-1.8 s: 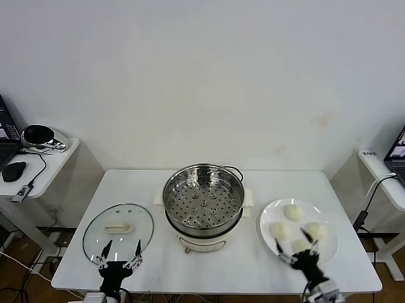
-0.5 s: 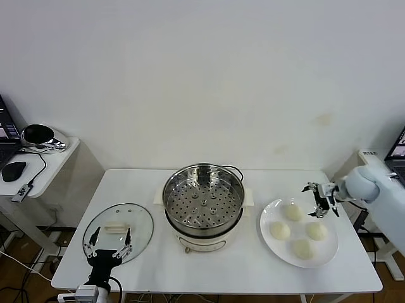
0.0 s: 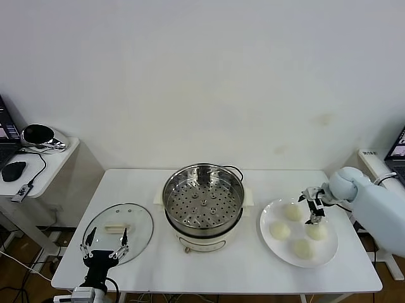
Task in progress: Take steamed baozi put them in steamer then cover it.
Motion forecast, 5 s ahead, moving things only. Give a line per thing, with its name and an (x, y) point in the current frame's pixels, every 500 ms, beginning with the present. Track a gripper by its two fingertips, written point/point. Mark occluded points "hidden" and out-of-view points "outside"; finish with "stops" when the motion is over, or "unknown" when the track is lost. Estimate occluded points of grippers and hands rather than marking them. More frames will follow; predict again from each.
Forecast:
white baozi: (294, 213) (292, 212) (287, 197) (282, 181) (268, 173) (241, 176) (213, 179) (201, 182) stops
robot's left gripper: (96, 228)/(126, 229) (95, 228)/(125, 229) (95, 227)/(125, 228) (99, 227)/(128, 228) (97, 227)/(126, 228) (92, 224)/(122, 225) (89, 225)/(119, 226) (88, 225)/(118, 226) (85, 225)/(116, 225) stops
robot's right gripper: (299, 203)/(304, 223) (295, 204)/(299, 222) (295, 206)/(298, 218) (293, 180)/(296, 194) (245, 154)/(252, 168) (202, 166)/(215, 176) (198, 176)/(213, 182) (194, 182)/(210, 186) (199, 168)/(220, 178) (255, 166)/(269, 188) (295, 200)/(305, 224)

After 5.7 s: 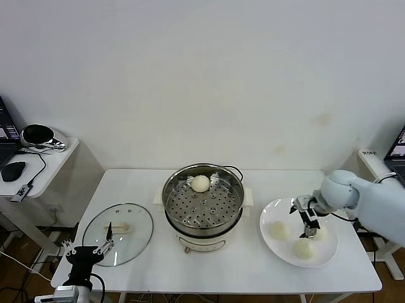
white baozi: (280, 230) (279, 230) (279, 229) (274, 217) (265, 187) (222, 183) (195, 188) (185, 194) (181, 197) stops
robot's right gripper: (291, 216)/(299, 239) (280, 219)/(287, 241) (278, 223)/(282, 239) (285, 215)/(289, 229) (264, 176)/(267, 191) (215, 174)/(218, 190) (192, 185)/(192, 200) (183, 190)/(184, 206) (200, 175)/(203, 198) (273, 185)/(283, 209) (310, 218)/(321, 243)

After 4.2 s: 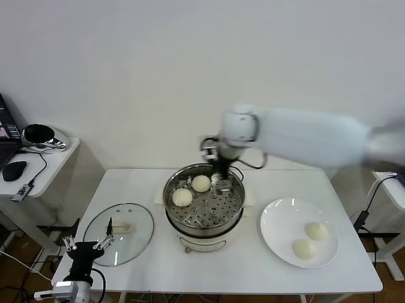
white baozi: (304, 249) (304, 249) (304, 249) (304, 247) (303, 245) (303, 243) (276, 211) (241, 171) (203, 195) (201, 211) (200, 214)
robot's left gripper: (80, 219)/(111, 219) (83, 221)/(114, 221) (82, 223)/(114, 223) (79, 225)/(110, 224) (79, 226)/(110, 225) (78, 225)/(110, 225) (77, 222)/(109, 222) (73, 221)/(105, 221) (67, 220)/(101, 219) stops
robot's right gripper: (228, 173)/(233, 196) (295, 197)/(306, 222) (312, 228)/(323, 253) (306, 235)/(315, 260) (303, 237)/(311, 260) (303, 238)/(308, 254) (291, 194)/(296, 210) (236, 165)/(243, 181) (198, 192)/(213, 203) (195, 209)/(212, 215) (191, 205)/(215, 212)

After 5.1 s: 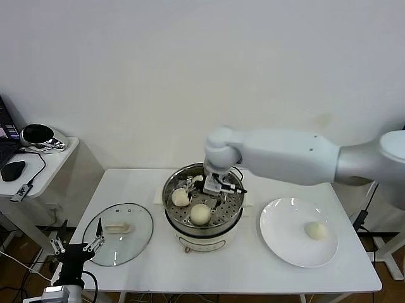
white baozi: (316, 231) (316, 231) (316, 231) (316, 231) (316, 231) (315, 230) (313, 223) (294, 200) (248, 181) (226, 188) (221, 195)
robot's left gripper: (67, 221)/(100, 219) (72, 217)/(105, 216) (78, 217)/(110, 217) (79, 218)/(111, 218) (76, 219)/(108, 218) (76, 219)/(108, 218) (76, 219)/(108, 218) (81, 217)/(113, 217) (82, 217)/(114, 218) (78, 218)/(110, 217) (76, 218)/(108, 217)
robot's right gripper: (194, 198)/(218, 206) (241, 173)/(256, 193) (300, 188)/(309, 212) (325, 211)/(332, 235) (321, 219)/(327, 241) (316, 221)/(320, 240) (318, 222)/(320, 237) (298, 189)/(301, 205) (247, 173)/(249, 189) (227, 182)/(228, 198) (224, 186)/(225, 203)

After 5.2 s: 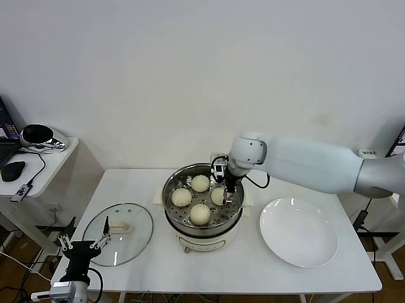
glass lid with cream handle: (118, 234) (118, 234) (118, 234) (118, 234) (118, 234) (118, 234) (118, 234) (118, 234) (116, 235) (108, 233) (93, 219)
robot's left gripper: (76, 218)/(108, 217) (78, 218)/(110, 217) (84, 220)/(116, 219) (79, 225)/(110, 230) (81, 230)/(93, 245) (100, 223)/(104, 238) (113, 213)/(116, 228) (115, 209)/(118, 222) (117, 214)/(118, 218) (111, 213)/(111, 215) (83, 197)/(84, 199)
robot's right gripper: (225, 182)/(226, 203) (233, 169)/(231, 193) (238, 143)/(222, 165) (304, 169)/(277, 177) (361, 209)/(329, 208) (372, 224)/(338, 221) (378, 230)/(344, 226) (378, 231)/(343, 228) (378, 232)/(343, 228) (378, 231)/(343, 227) (370, 229)/(336, 227)

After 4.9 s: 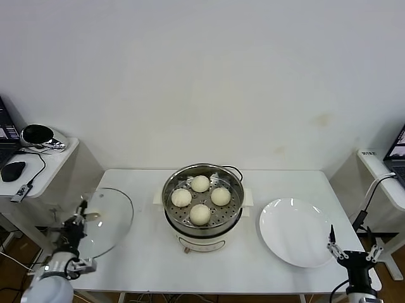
glass lid with cream handle: (91, 223) (103, 199) (154, 188) (192, 193) (204, 195) stops
robot's left gripper: (90, 203)/(91, 204) (89, 175)/(91, 177) (144, 163)/(145, 165) (186, 165)/(187, 167) (204, 167)/(204, 169) (204, 168)/(204, 170) (203, 170)/(203, 172) (202, 170)/(202, 177) (193, 174)/(201, 193) (132, 204)/(161, 216) (113, 246)/(143, 247)
robot's right gripper: (372, 230)/(338, 227) (364, 230)/(330, 227) (357, 230)/(325, 227) (355, 230)/(323, 227) (355, 231)/(323, 229) (357, 233)/(324, 230) (356, 234)/(323, 231) (354, 233)/(322, 231) (352, 232)/(320, 230) (339, 231)/(308, 231) (334, 236)/(305, 238)

